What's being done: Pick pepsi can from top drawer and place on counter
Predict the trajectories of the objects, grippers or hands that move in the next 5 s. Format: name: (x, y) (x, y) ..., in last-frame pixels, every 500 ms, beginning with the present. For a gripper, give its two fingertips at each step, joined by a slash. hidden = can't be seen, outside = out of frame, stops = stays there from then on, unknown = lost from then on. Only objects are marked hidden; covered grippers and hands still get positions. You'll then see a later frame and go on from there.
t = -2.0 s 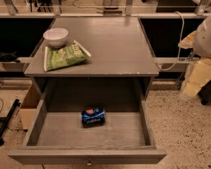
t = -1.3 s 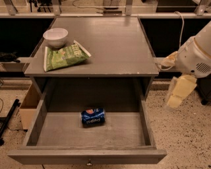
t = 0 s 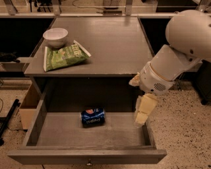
robot gripper: (138, 126)/(130, 83) (142, 129)/(136, 85) (136, 131)/(133, 91) (128, 131)/(127, 94) (120, 131)/(120, 96) (116, 131)/(117, 97) (117, 131)/(118, 98) (116, 132)/(119, 100) (112, 136)/(115, 104) (106, 135)/(109, 104) (100, 134)/(104, 103)

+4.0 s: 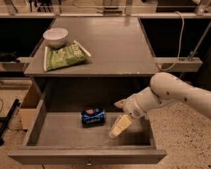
robot gripper: (112, 136)/(115, 104) (106, 135)/(109, 104) (100, 134)/(104, 103) (97, 134)/(101, 103) (97, 133)/(101, 102) (93, 130)/(99, 100) (94, 129)/(99, 100) (96, 129)/(102, 103) (96, 127)/(101, 106) (96, 125)/(100, 109) (96, 124)/(99, 110)

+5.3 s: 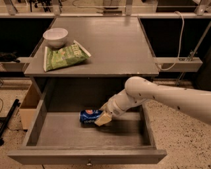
blue Pepsi can: (92, 117) (93, 116) (97, 113) (99, 105) (100, 94) (99, 85) (98, 75) (98, 66) (101, 59) (104, 55) (105, 56)
robot gripper: (96, 123)/(99, 110) (97, 123)/(101, 109) (101, 120)/(105, 106) (104, 112)/(107, 97) (105, 102)/(109, 86) (105, 92)/(108, 76) (104, 83)/(106, 65) (104, 73)/(106, 56) (106, 65)/(109, 50) (109, 60)/(112, 46) (110, 62)/(113, 48)

